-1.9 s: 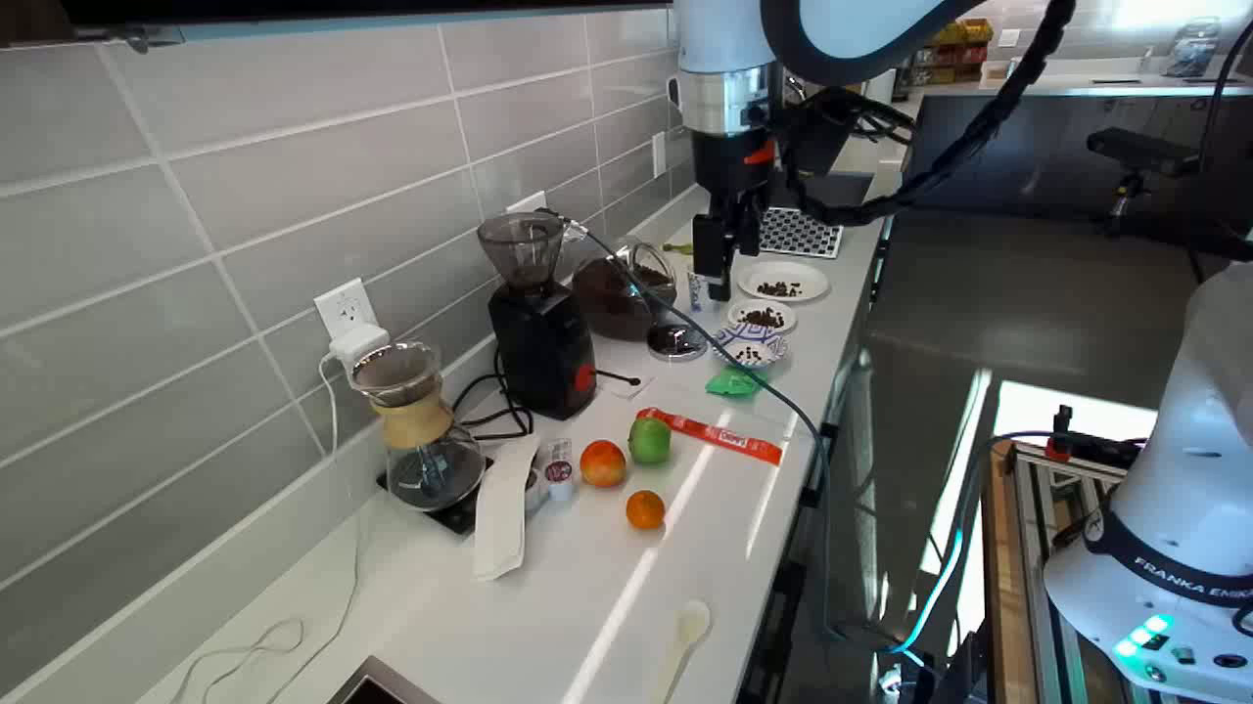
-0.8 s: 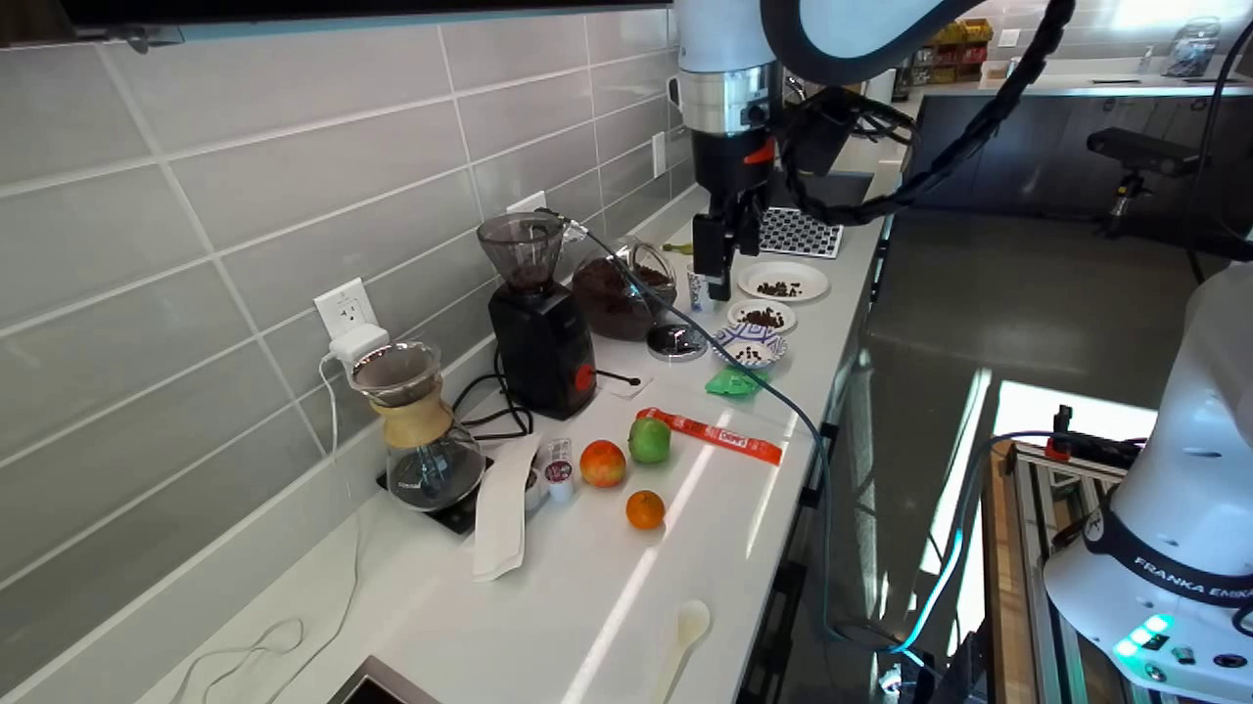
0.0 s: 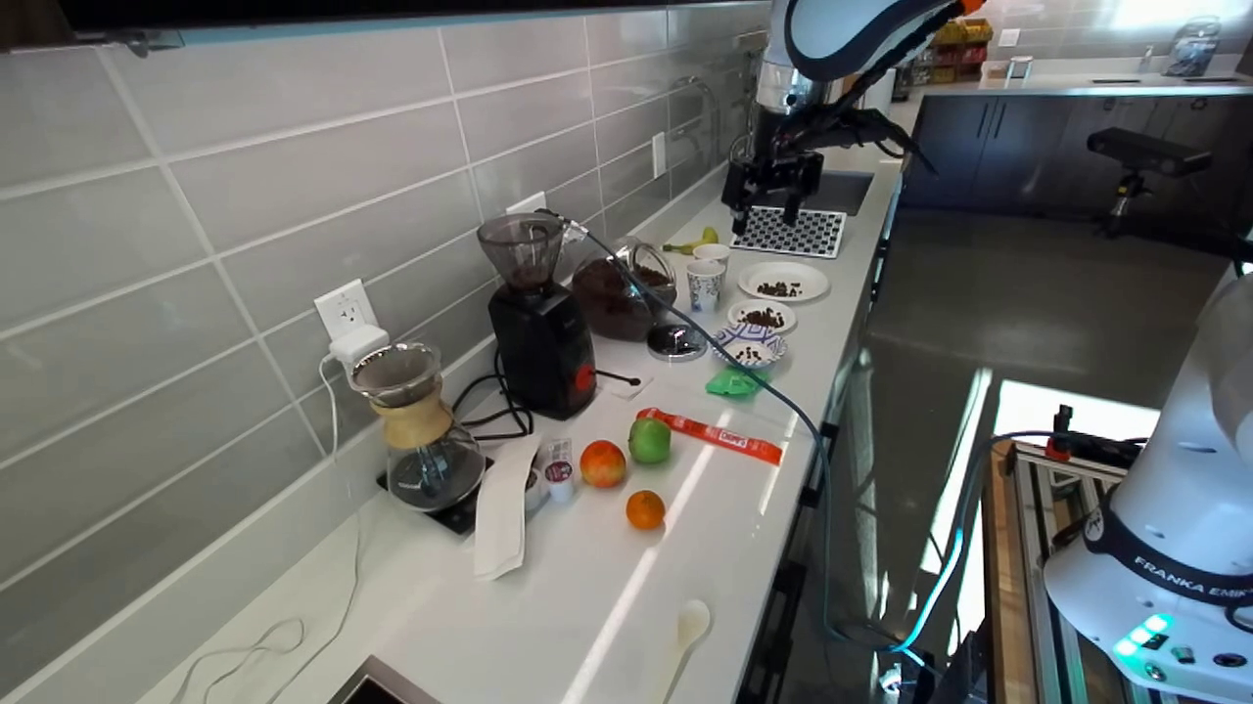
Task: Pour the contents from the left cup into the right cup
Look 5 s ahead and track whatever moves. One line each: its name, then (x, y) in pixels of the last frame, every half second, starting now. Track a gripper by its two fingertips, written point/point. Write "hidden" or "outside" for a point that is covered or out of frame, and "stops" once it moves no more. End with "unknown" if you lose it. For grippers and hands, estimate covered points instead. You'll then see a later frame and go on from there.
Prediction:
gripper: (787, 224)/(741, 234) (781, 230)/(736, 231) (780, 231)/(735, 231) (780, 231)/(734, 231) (782, 211)/(742, 217) (779, 211)/(748, 226) (764, 225)/(732, 239) (756, 239)/(722, 250) (756, 252)/(720, 259) (752, 263)/(715, 265) (743, 270)/(712, 271)

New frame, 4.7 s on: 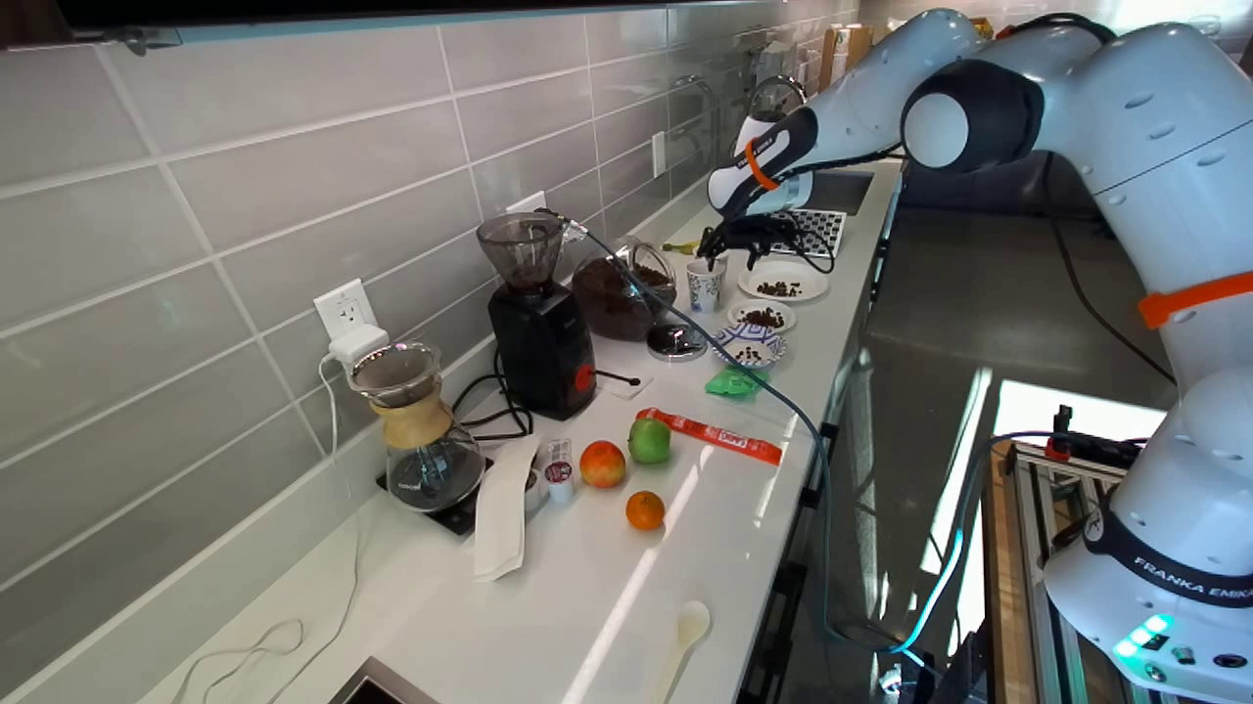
patterned paper cup: (705, 286) (705, 286) (702, 286) (697, 280) (698, 259) (706, 232) (720, 199) (733, 170) stops
gripper: (749, 267)/(713, 269) (741, 268)/(709, 269) (727, 270)/(706, 270) (713, 273)/(711, 273) (712, 247)/(710, 247) (723, 222)/(721, 222) (745, 173)/(743, 174) (746, 156)/(745, 157) (751, 156)/(750, 157) (746, 160)/(745, 161) (740, 157)/(739, 159)

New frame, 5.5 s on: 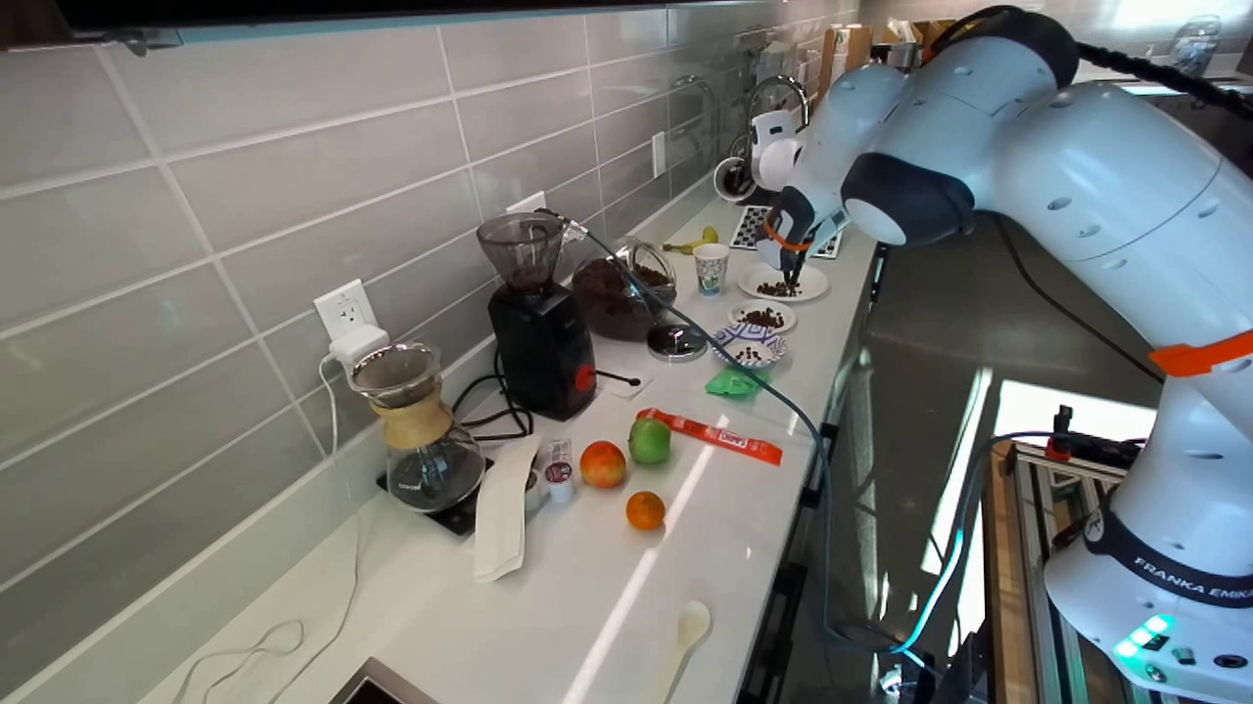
gripper: (742, 163)/(741, 164) (728, 165)/(728, 167) (726, 168)/(725, 169) (725, 173)/(725, 175) (725, 171)/(724, 172) (714, 176)/(714, 177) (715, 171)/(714, 173) (721, 168)/(720, 170) (721, 163)/(721, 165) stops

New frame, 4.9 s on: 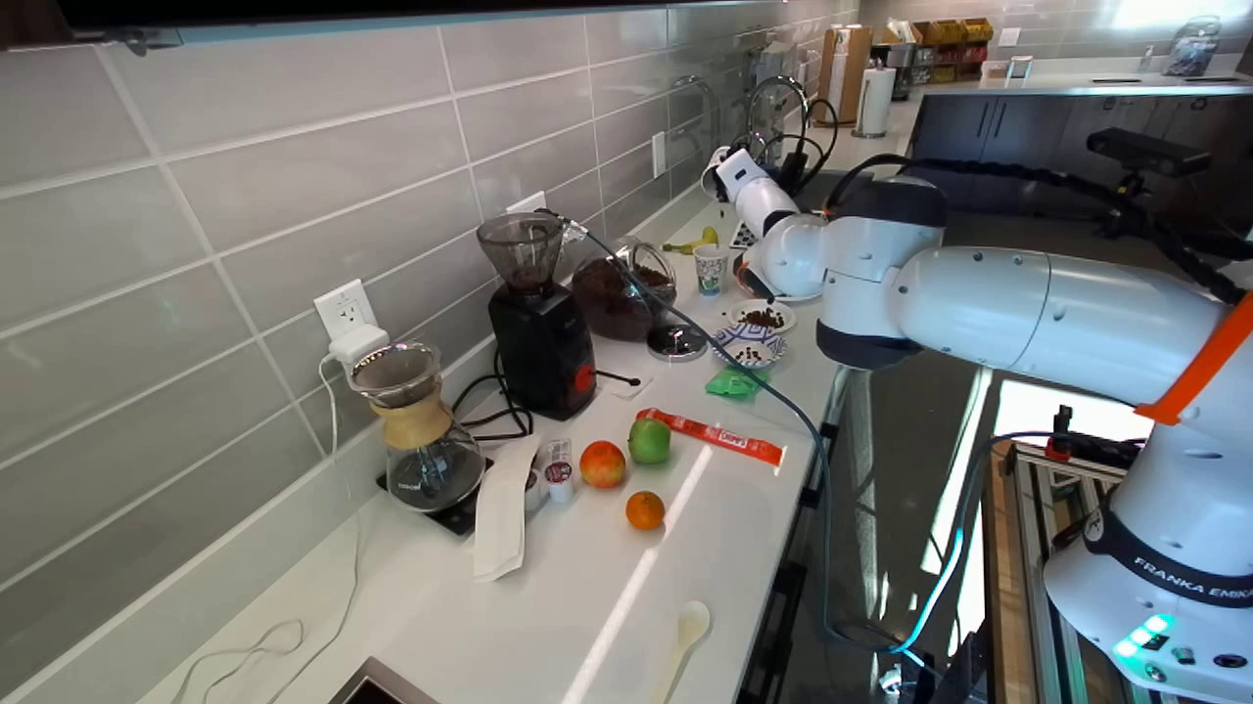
patterned paper cup: (720, 174) (720, 172) (718, 170) (717, 166) (715, 165) (715, 164) (715, 160) (715, 157) stops

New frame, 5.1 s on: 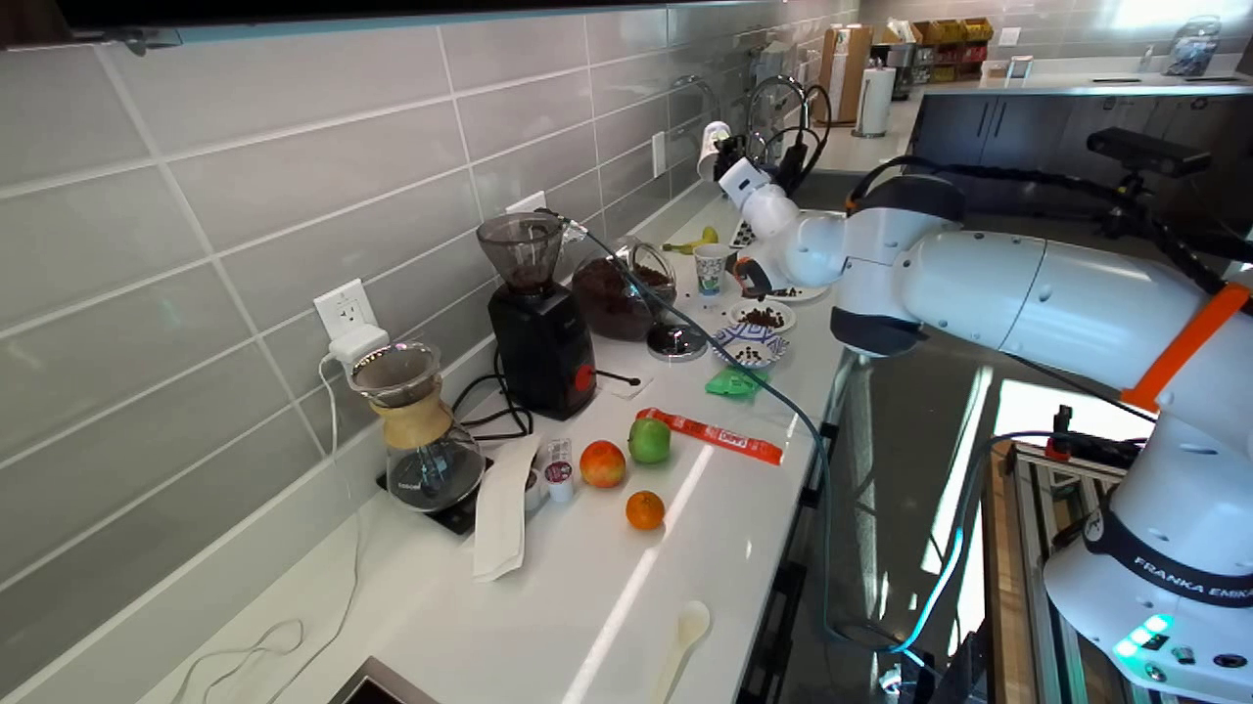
patterned paper cup: (715, 151) (720, 151) (730, 151) (737, 148) (746, 153) (761, 172) (768, 195) (767, 222) (768, 247) (747, 265) (726, 267)
gripper: (716, 143)/(715, 144) (721, 141)/(721, 143) (735, 132)/(734, 134) (737, 125)/(737, 126) (761, 127)/(761, 128) (782, 150)/(782, 151) (775, 174)/(774, 175) (774, 205)/(773, 205) (779, 230)/(778, 231) (753, 250)/(752, 250) (726, 255)/(726, 256)

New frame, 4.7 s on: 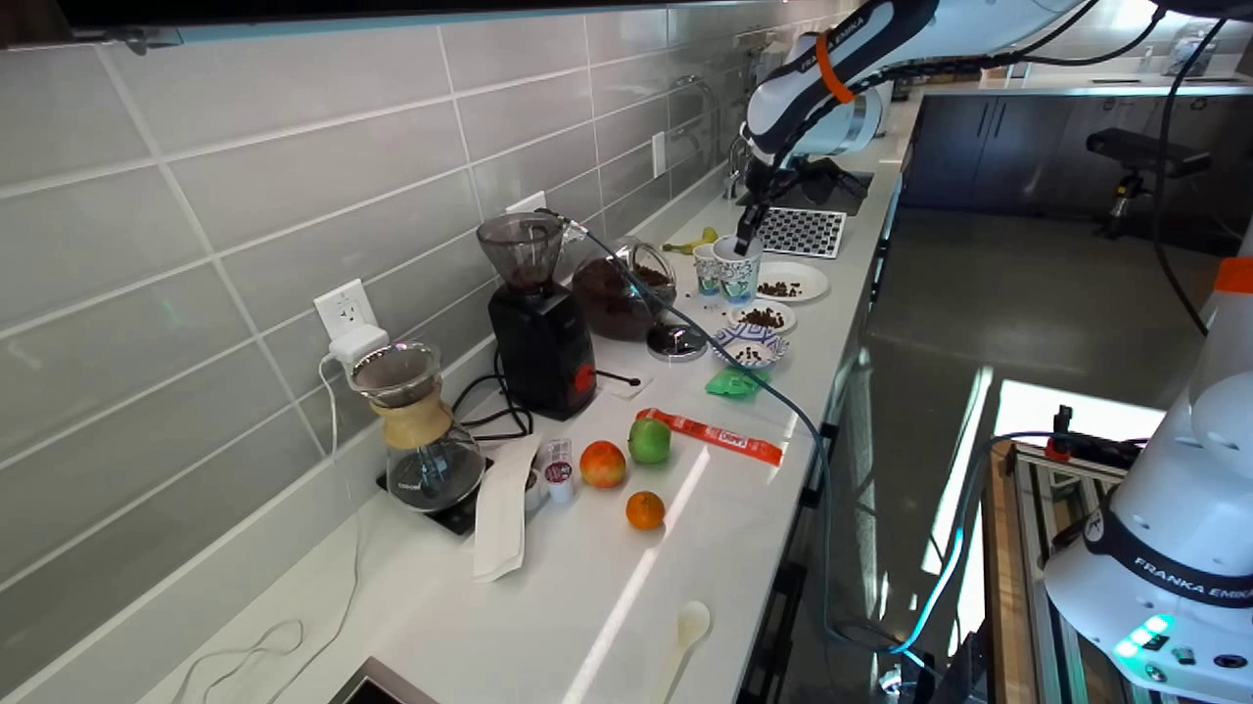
patterned paper cup: (738, 270) (720, 265) (721, 265) (721, 271) (713, 279) (709, 287) (708, 295) stops
gripper: (741, 252)/(741, 253) (723, 250)/(722, 250) (724, 247)/(723, 248) (733, 257)/(732, 257) (722, 265)/(721, 266) (717, 274)/(716, 275) (716, 279)/(716, 279) (713, 284)/(712, 284) (719, 275)/(706, 283) (725, 238)/(703, 251) (737, 209)/(717, 227)

